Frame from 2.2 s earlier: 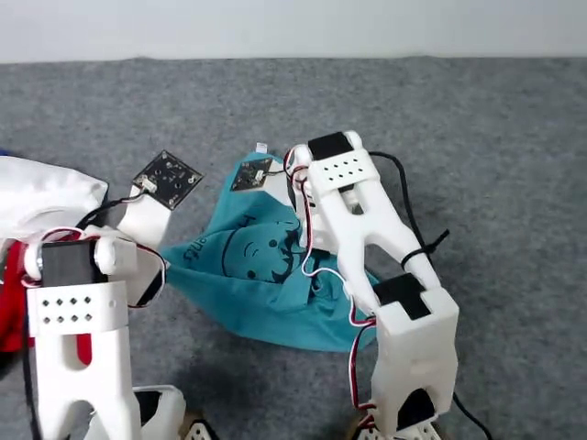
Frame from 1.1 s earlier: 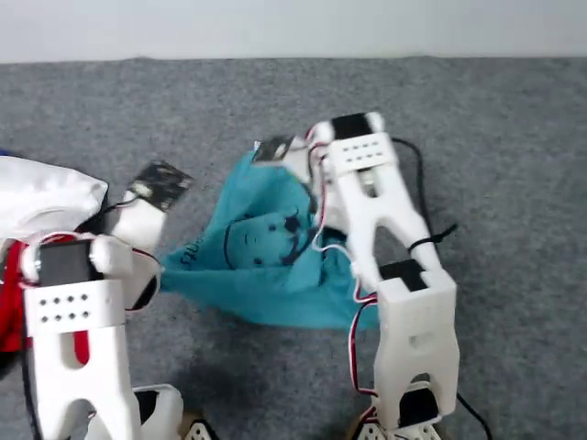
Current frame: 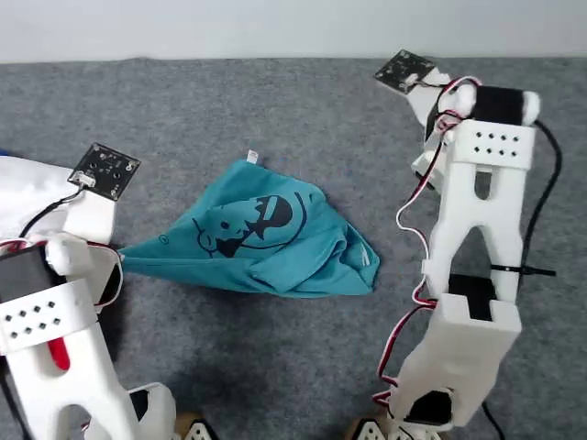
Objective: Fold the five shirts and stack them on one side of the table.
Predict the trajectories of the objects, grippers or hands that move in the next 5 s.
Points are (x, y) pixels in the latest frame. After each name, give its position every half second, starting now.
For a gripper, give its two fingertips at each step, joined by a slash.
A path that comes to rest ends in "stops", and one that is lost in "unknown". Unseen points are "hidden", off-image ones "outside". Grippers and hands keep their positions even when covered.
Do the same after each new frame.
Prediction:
right gripper: (435, 181)/(443, 178) (363, 217)/(371, 213) (293, 236)/(300, 233) (284, 201)/(291, 197) (295, 193)/(302, 190) (309, 189)/(317, 185) (324, 188)/(332, 184) (321, 203)/(329, 199) (301, 216)/(310, 212) (313, 223)/(321, 220) (324, 228)/(332, 224)

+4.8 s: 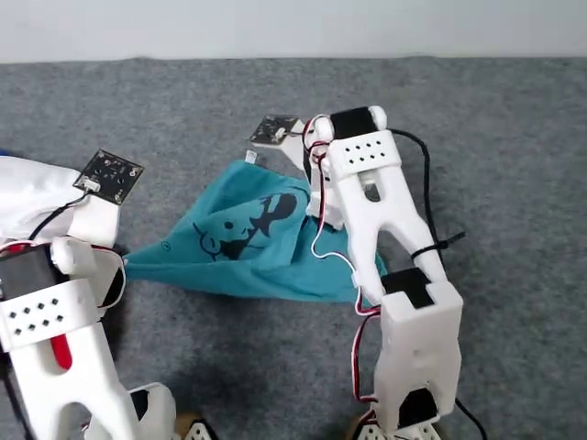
teal printed T-shirt: (270, 243) (270, 244) (270, 244) (269, 244) (269, 245) (273, 248) (275, 253) (274, 255) (273, 255) (281, 249) (280, 250)
left gripper: (112, 262)/(116, 267) (117, 271)/(121, 275) (118, 272)/(122, 277) (118, 272)/(122, 277) (118, 272)/(122, 276) (118, 271)/(122, 275) (130, 267)/(134, 272) (138, 265)/(142, 269) (138, 265)/(142, 269) (141, 269)/(145, 274) (142, 270)/(146, 275)
right gripper: (326, 225)/(333, 222) (323, 232)/(331, 228) (330, 229)/(338, 225) (328, 229)/(336, 225) (329, 231)/(337, 228) (343, 239)/(350, 235) (341, 246)/(349, 242) (330, 247)/(338, 244) (327, 246)/(335, 242) (355, 228)/(363, 224) (345, 230)/(353, 226)

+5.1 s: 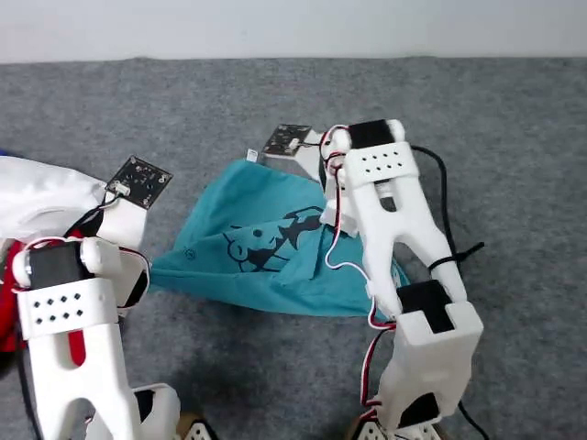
teal printed T-shirt: (280, 250) (290, 242) (310, 213) (328, 177) (358, 151) (342, 186) (327, 220) (318, 231) (316, 214) (316, 224) (316, 250)
left gripper: (142, 270)/(146, 275) (139, 263)/(143, 267) (132, 202)/(136, 207) (126, 108)/(131, 117) (117, 55)/(123, 72) (126, 84)/(131, 98) (134, 113)/(139, 124) (162, 128)/(167, 135) (182, 102)/(186, 107) (178, 120)/(182, 123) (181, 169)/(185, 171)
right gripper: (341, 231)/(349, 227) (361, 202)/(367, 199) (428, 129)/(436, 126) (504, 58)/(515, 56) (559, 5)/(571, 5) (531, 28)/(541, 28) (502, 51)/(512, 51) (451, 61)/(460, 60) (432, 33)/(442, 31) (414, 83)/(421, 80) (418, 155)/(425, 152)

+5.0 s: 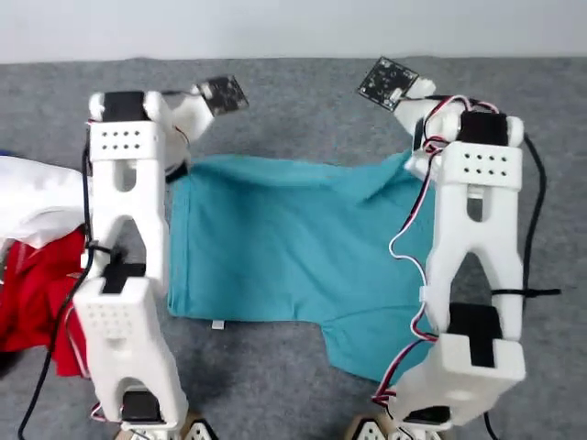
teal printed T-shirt: (316, 250) (319, 265) (318, 270) stops
left gripper: (181, 169)/(185, 171) (182, 251)/(189, 252) (180, 265)/(186, 265) (182, 288)/(188, 287) (178, 297)/(186, 296) (167, 282)/(175, 281) (191, 301)/(197, 300) (189, 308)/(196, 306) (183, 312)/(190, 310) (188, 313)/(195, 312) (228, 288)/(233, 286)
right gripper: (418, 155)/(425, 152) (434, 191)/(440, 188) (423, 280)/(429, 278) (415, 329)/(422, 327) (421, 335)/(431, 334) (424, 319)/(434, 319) (409, 269)/(418, 267) (401, 255)/(410, 254) (396, 252)/(405, 251) (398, 250)/(408, 249) (421, 236)/(430, 235)

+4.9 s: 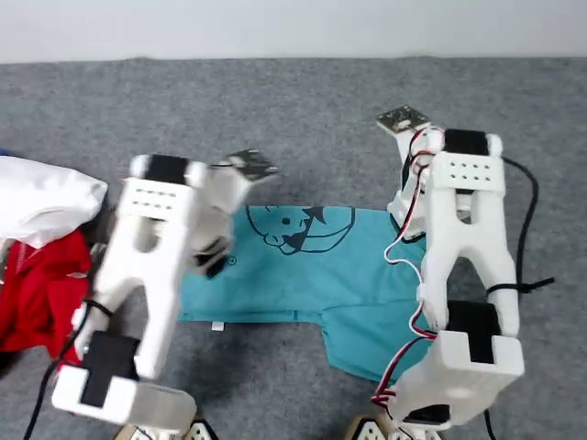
teal printed T-shirt: (317, 274) (317, 274) (317, 274) (317, 274) (317, 273) (311, 266) (305, 261) stops
left gripper: (208, 277)/(214, 275) (305, 331)/(311, 331) (356, 379)/(361, 381) (366, 373)/(372, 376) (372, 362)/(377, 365) (367, 317)/(372, 320) (361, 291)/(367, 294) (339, 245)/(344, 248) (326, 242)/(332, 244) (321, 254)/(326, 256) (308, 261)/(313, 262)
right gripper: (404, 240)/(413, 239) (492, 218)/(501, 219) (552, 236)/(561, 238) (552, 236)/(561, 238) (552, 236)/(561, 238) (552, 236)/(561, 238) (548, 242)/(557, 244) (544, 243)/(553, 245) (520, 241)/(529, 243) (473, 252)/(482, 254) (451, 261)/(461, 262)

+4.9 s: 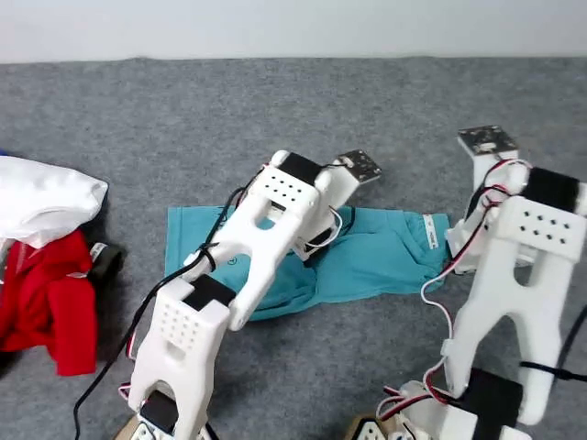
left gripper: (305, 264)/(310, 266) (305, 247)/(310, 249) (245, 234)/(250, 236) (202, 231)/(207, 233) (166, 240)/(172, 242) (155, 252)/(160, 254) (155, 252)/(160, 254) (160, 248)/(165, 250) (144, 249)/(185, 253) (165, 264)/(210, 267) (186, 264)/(200, 268)
right gripper: (460, 262)/(469, 263) (426, 263)/(435, 263) (412, 279)/(420, 277) (367, 265)/(375, 262) (323, 264)/(331, 262) (320, 269)/(327, 267) (362, 268)/(370, 265) (345, 262)/(352, 259) (415, 244)/(423, 244) (457, 253)/(465, 253) (482, 260)/(490, 261)

